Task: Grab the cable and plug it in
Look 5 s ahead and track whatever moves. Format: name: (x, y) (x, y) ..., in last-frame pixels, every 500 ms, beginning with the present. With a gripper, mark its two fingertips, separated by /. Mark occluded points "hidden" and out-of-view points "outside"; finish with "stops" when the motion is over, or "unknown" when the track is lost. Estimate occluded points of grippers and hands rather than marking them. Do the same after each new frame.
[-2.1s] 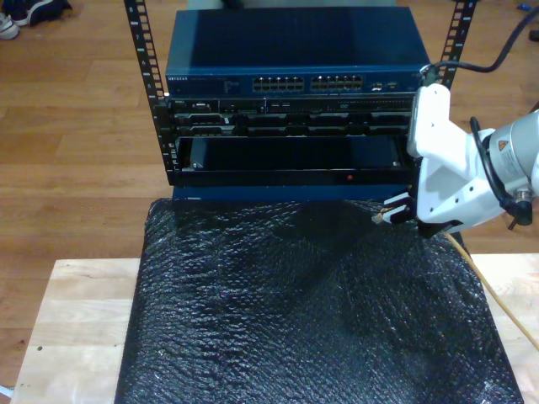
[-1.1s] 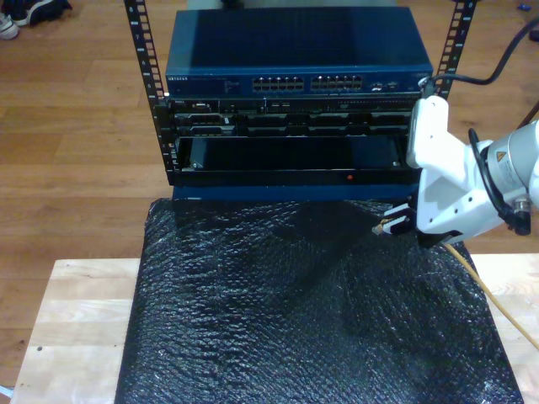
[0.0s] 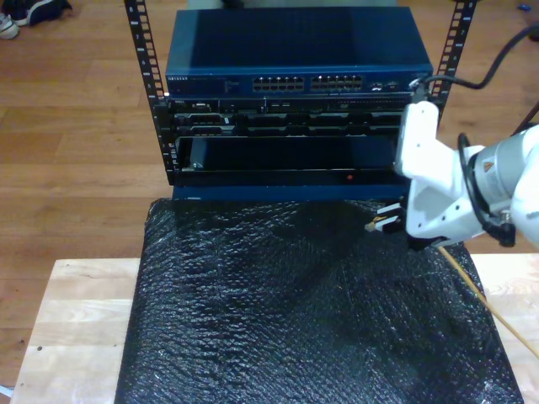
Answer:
yellow ethernet cable: (456, 266) (458, 266) (455, 246) (453, 245) (448, 243) (437, 231) (428, 233) (427, 238) (429, 233) (424, 227) (429, 224)
robot's right gripper: (388, 228)/(389, 221) (393, 208)/(394, 201) (381, 169)/(381, 162) (386, 166)/(386, 159) (377, 155)/(377, 148) (356, 143)/(356, 137) (336, 143)/(336, 136) (340, 141)/(339, 135) (349, 126)/(349, 120) (338, 125)/(338, 119) (348, 98)/(348, 93)

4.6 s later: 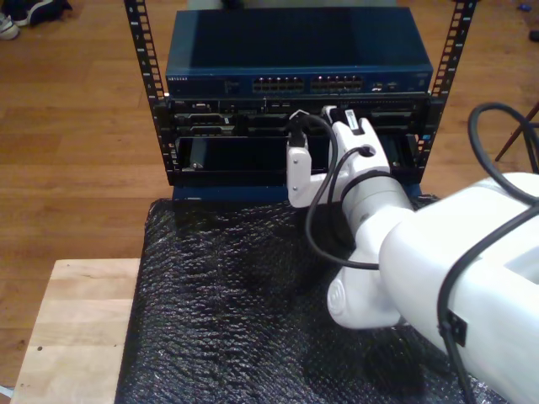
yellow ethernet cable: (423, 226) (430, 224) (437, 222) (444, 221) (450, 226) (453, 228) (453, 226) (451, 225) (449, 222) stops
robot's right gripper: (336, 119)/(336, 114) (350, 99)/(350, 94) (364, 99)/(365, 94) (364, 98)/(365, 94) (382, 103)/(383, 99) (378, 106)/(379, 101) (372, 99)/(374, 94) (371, 99)/(372, 95) (370, 95)/(371, 90) (368, 94)/(369, 89) (366, 92)/(367, 87)

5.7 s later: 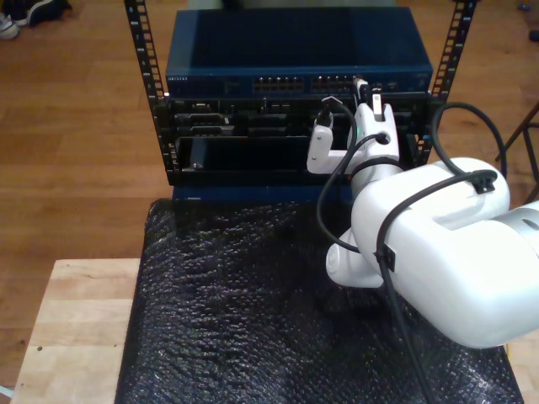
yellow ethernet cable: (446, 220) (446, 219) (446, 219) (445, 218) (445, 217) (445, 217) (443, 217) (438, 215) stops
robot's right gripper: (365, 95)/(367, 90) (365, 94)/(366, 90) (366, 92)/(367, 87) (364, 93)/(365, 88) (362, 91)/(364, 87) (359, 100)/(361, 90) (366, 110)/(369, 96) (374, 128)/(377, 106) (447, 133)/(450, 94) outside outside

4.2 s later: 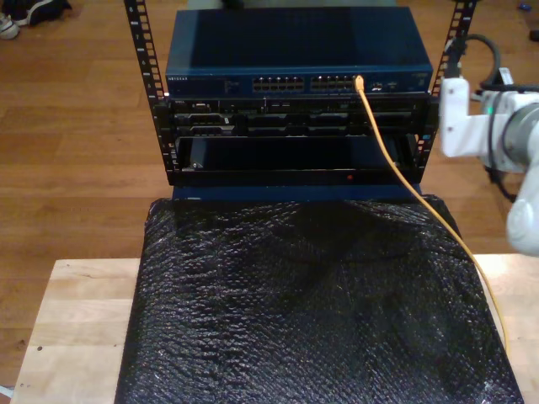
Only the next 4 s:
robot's right gripper: (488, 144)/(489, 103) outside outside outside outside outside outside outside outside

